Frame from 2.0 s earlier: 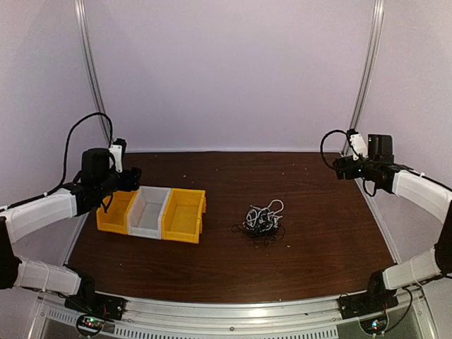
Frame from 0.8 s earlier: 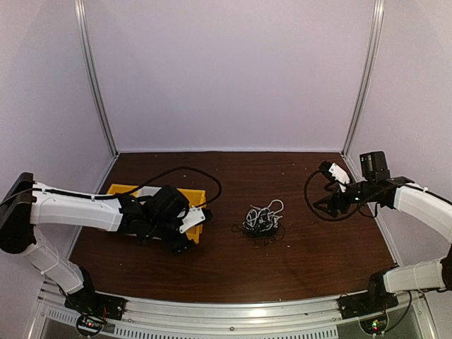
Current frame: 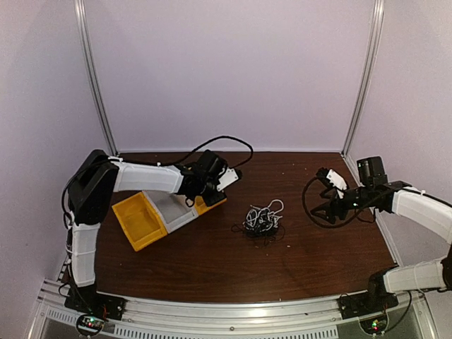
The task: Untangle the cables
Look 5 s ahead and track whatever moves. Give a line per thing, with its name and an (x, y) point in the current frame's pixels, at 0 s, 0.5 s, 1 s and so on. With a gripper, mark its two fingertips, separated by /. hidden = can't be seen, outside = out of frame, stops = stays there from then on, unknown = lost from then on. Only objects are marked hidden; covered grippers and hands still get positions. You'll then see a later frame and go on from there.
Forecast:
yellow and white three-bin set: (170, 210) (181, 205) (181, 205) (181, 205) (190, 197) (202, 185) (221, 186) stops
white cable: (266, 214) (266, 214) (266, 214) (266, 214) (266, 214) (266, 214) (266, 214) (266, 214) (266, 214) (258, 196) (273, 167)
tangled bundle of mostly black cables: (261, 225) (261, 225) (261, 225) (261, 225) (261, 225) (261, 225) (261, 225) (261, 225) (261, 225) (258, 220) (272, 226)
robot's left gripper: (214, 184)/(221, 196) (225, 175)/(229, 185) (231, 173)/(242, 188) (180, 227)/(197, 235) (182, 227)/(186, 233) (191, 210)/(194, 216) (203, 196)/(208, 210) (197, 177)/(210, 191) (203, 194)/(215, 204) (245, 184)/(256, 196) (277, 203)/(279, 207)
robot's right gripper: (311, 212)/(320, 196) (311, 213)/(320, 196) (310, 216)/(319, 200) (307, 220)/(315, 206) (307, 221)/(314, 207) (307, 222)/(314, 208) (298, 204)/(304, 195) (281, 201)/(286, 198) (276, 204)/(276, 204) (265, 173)/(265, 173) (268, 130)/(268, 130)

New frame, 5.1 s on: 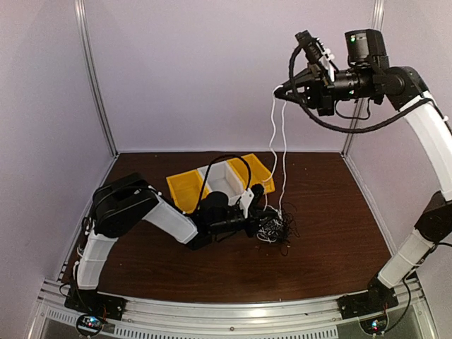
white cable: (277, 159) (283, 126) (281, 143) (269, 172) (276, 181) (280, 182) (277, 185) (274, 188) (269, 168) (246, 126) (224, 123)
robot's left gripper: (274, 212)/(276, 215) (253, 227)/(258, 234) (243, 191)/(252, 202) (240, 122)/(258, 133) (259, 149)/(269, 158) (263, 151)/(273, 162) (234, 145)/(246, 157) (255, 142)/(262, 152) (264, 126)/(264, 127) (243, 39)/(243, 39) (215, 72)/(215, 72)
robot's right gripper: (276, 94)/(276, 94) (301, 48)/(301, 48) (282, 102)/(282, 102) (276, 124)/(276, 124) (271, 132)/(271, 132) (272, 135)/(272, 135) (272, 140)/(272, 140) (268, 149)/(268, 149) (275, 151)/(274, 140) (301, 182)/(303, 172) (298, 197)/(300, 188)

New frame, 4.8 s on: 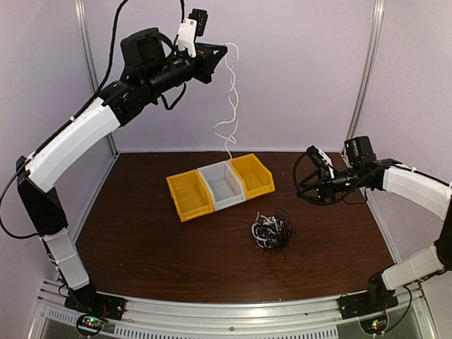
white cable: (230, 106) (217, 144) (204, 143) (193, 134) (192, 155) (192, 168) (193, 177) (189, 186) (188, 193) (191, 194) (191, 197)
robot's left gripper: (226, 50)/(226, 50) (204, 93)/(204, 93) (182, 97)/(182, 97) (175, 76)/(175, 76) (178, 107)/(178, 108) (167, 128)/(167, 128) (181, 149)/(181, 149) (169, 170)/(169, 170) (176, 181)/(177, 181) (185, 178)/(185, 178) (189, 187)/(189, 187)
robot's right gripper: (298, 194)/(300, 185) (298, 199)/(301, 189) (298, 199)/(301, 189) (297, 202)/(300, 192) (297, 204)/(299, 195) (297, 206)/(299, 197) (297, 212)/(299, 203) (297, 213)/(298, 204) (295, 215)/(296, 207) stops

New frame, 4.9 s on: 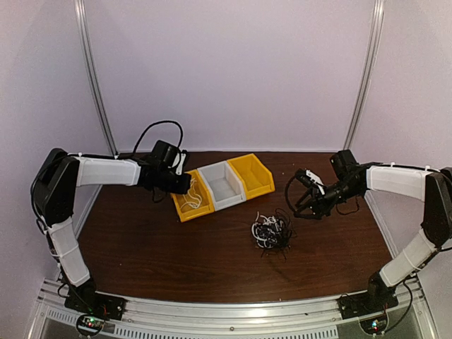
robot's left gripper: (189, 187)/(189, 187) (184, 179)/(193, 180) (178, 164)/(190, 165) (159, 196)/(173, 198) (168, 203)/(178, 203) (175, 196)/(176, 196) (190, 176)/(190, 176) (188, 189)/(188, 189) (180, 182)/(190, 183) (171, 170)/(183, 171) (174, 174)/(186, 175)
robot's right gripper: (295, 215)/(296, 207) (294, 216)/(296, 207) (294, 213)/(296, 204) (283, 217)/(283, 204) (282, 224)/(283, 211) (282, 225)/(283, 213) (282, 225)/(283, 213) (279, 217)/(281, 205) (266, 212)/(268, 200) (263, 218)/(265, 210) (264, 216)/(265, 214)

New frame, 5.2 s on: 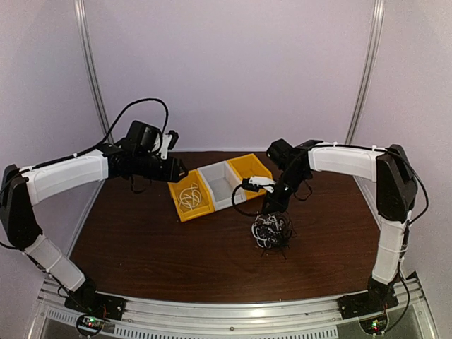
thin white cable: (266, 230) (261, 225) (256, 220) (254, 210) (245, 178) (221, 118) (183, 84) (156, 78) (199, 109) (186, 114) (175, 122)
tangled bundle of mostly black cables: (273, 232) (271, 232) (269, 233) (268, 233) (268, 234) (268, 234) (277, 226) (287, 220) stops
robot's left gripper: (177, 173)/(188, 174) (232, 183)/(240, 191) (263, 196)/(265, 199) (256, 161)/(256, 161) (249, 127)/(249, 127) (197, 11)/(197, 11) outside outside (181, 45)/(181, 45) (172, 46)/(172, 46) (172, 46)/(172, 46)
robot's right gripper: (264, 214)/(264, 214) (261, 179)/(261, 179) (264, 181)/(264, 181) (280, 201)/(283, 189) (257, 231)/(258, 219) (263, 228)/(265, 223) (274, 221)/(275, 219) (289, 214)/(294, 209) (298, 190)/(306, 176) (299, 204)/(308, 190) (298, 208)/(307, 194)

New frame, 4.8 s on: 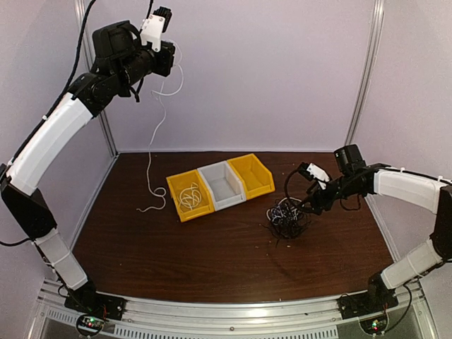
thin white cable: (162, 124) (202, 119) (181, 117) (174, 114) (174, 121) (177, 142) (180, 166) (184, 183) (188, 188) (191, 194) (191, 196)
robot's left gripper: (172, 46)/(172, 46) (171, 44)/(171, 44) (171, 42)/(171, 42) (162, 30)/(162, 30) (162, 35)/(162, 35) (168, 57)/(168, 57) (169, 109)/(169, 109) (188, 155)/(188, 155) (194, 178)/(194, 178) (184, 177)/(185, 177) (180, 184)/(187, 186)
robot's right gripper: (299, 207)/(307, 193) (298, 209)/(307, 196) (298, 210)/(306, 197) (297, 212)/(306, 199) (297, 214)/(305, 201) (297, 215)/(305, 202) (292, 212)/(299, 198) (267, 204)/(273, 188) (260, 214)/(264, 198) (266, 222)/(270, 206) (268, 224)/(272, 208)

